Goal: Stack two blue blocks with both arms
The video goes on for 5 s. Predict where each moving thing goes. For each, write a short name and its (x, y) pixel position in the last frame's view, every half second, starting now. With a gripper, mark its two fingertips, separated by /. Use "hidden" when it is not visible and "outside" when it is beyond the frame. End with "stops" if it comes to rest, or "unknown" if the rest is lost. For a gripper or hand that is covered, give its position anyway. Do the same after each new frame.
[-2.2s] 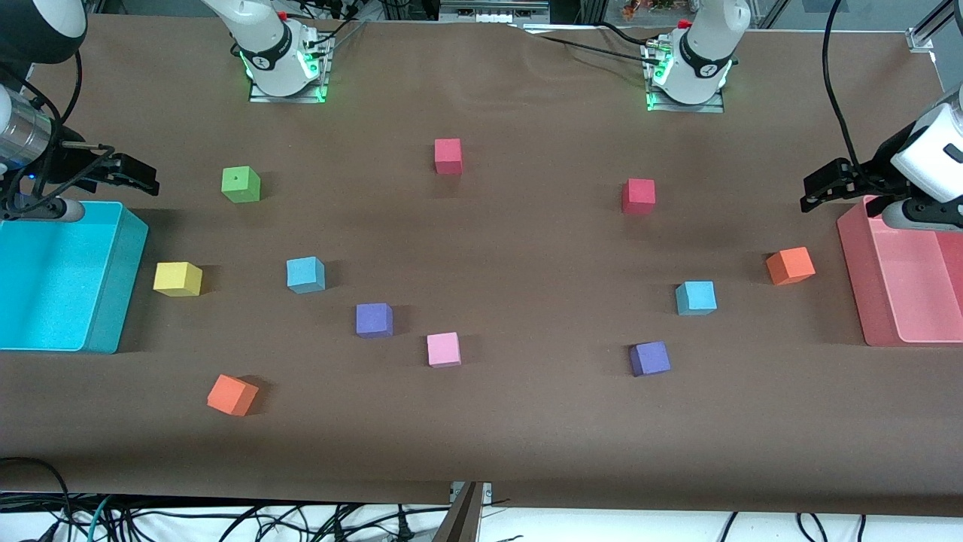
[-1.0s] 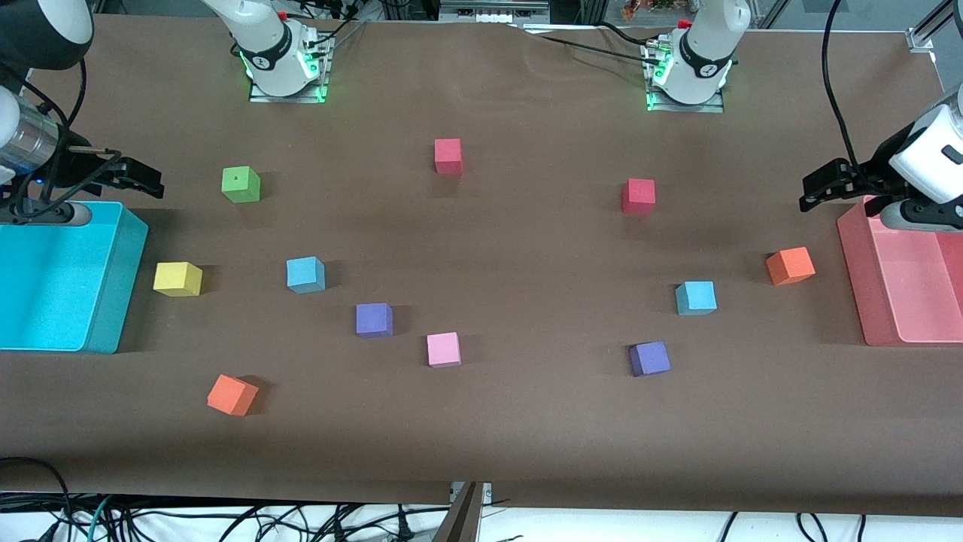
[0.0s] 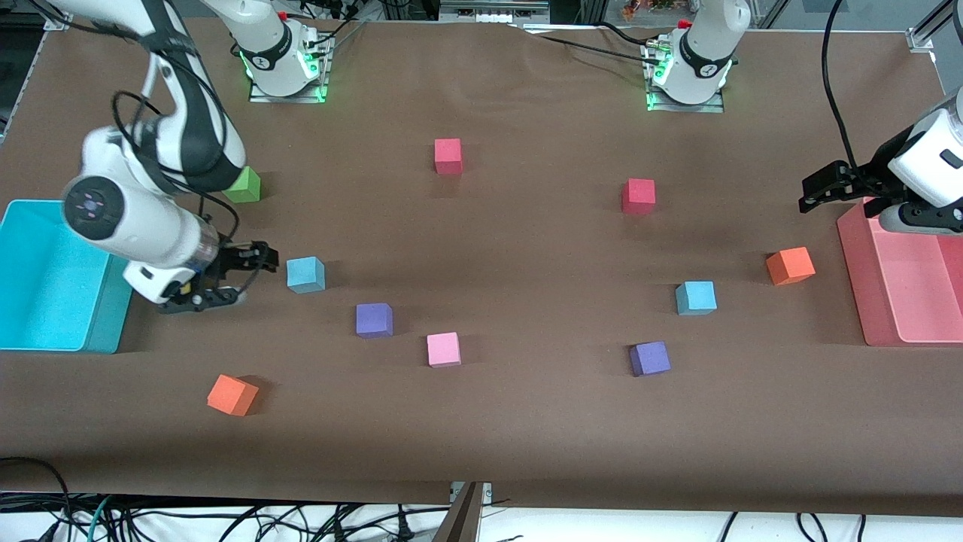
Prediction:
light blue block: (305, 274) (305, 274) (305, 274) (305, 274) (315, 269) (374, 266) (426, 271) (446, 277) stops
robot's left gripper: (803, 207)/(863, 211) (802, 208)/(862, 212) (802, 207)/(862, 211) (803, 208)/(863, 211) (803, 209)/(863, 213) (810, 213)/(869, 215) (805, 219)/(863, 221) (800, 233)/(858, 235) (782, 262)/(836, 263) (751, 287)/(800, 289) (696, 299)/(739, 304)
robot's right gripper: (223, 273)/(270, 267) (270, 282)/(310, 275) (285, 275)/(323, 268) (294, 279)/(319, 275) (283, 264)/(311, 260) (363, 258)/(391, 258) (430, 264)/(456, 265) (431, 271)/(456, 271) (434, 277)/(460, 276) (423, 274)/(464, 272) (388, 237)/(430, 222)

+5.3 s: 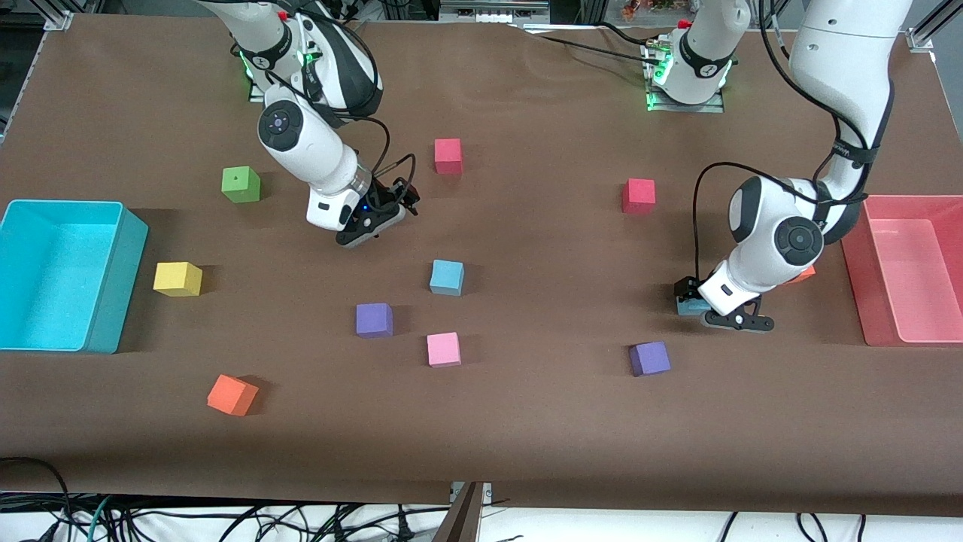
light blue block: (695, 298) (694, 298) (698, 298) (652, 285) (554, 257) hidden (448, 262) stops
robot's left gripper: (681, 299)/(721, 303) (679, 298)/(706, 301) (688, 298)/(713, 302) (643, 282)/(671, 284) (539, 253)/(568, 251) (469, 253)/(496, 249) (444, 263)/(471, 259) (435, 267)/(460, 263) (431, 264)/(456, 261) stops
robot's right gripper: (377, 234)/(413, 214) (391, 243)/(420, 219) (403, 265)/(428, 239) (411, 267)/(434, 238) (421, 263)/(441, 232) stops

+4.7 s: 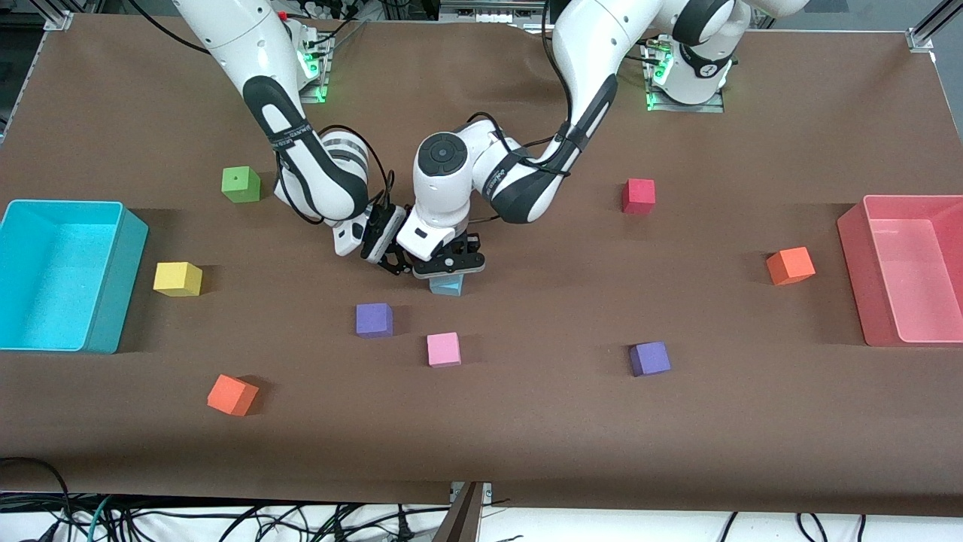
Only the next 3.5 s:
robot's left gripper: (429, 267)/(453, 264) (423, 268)/(462, 263) (427, 270)/(469, 263) (481, 256)/(530, 243) (658, 224)/(712, 217) (764, 199)/(824, 196) (789, 187)/(850, 185) (788, 186)/(850, 184)
robot's right gripper: (421, 269)/(440, 237) (421, 269)/(440, 237) (408, 267)/(429, 235) (386, 238)/(409, 209) (370, 206)/(389, 179) (288, 189)/(317, 167) (166, 187)/(219, 180) (110, 192)/(166, 197)

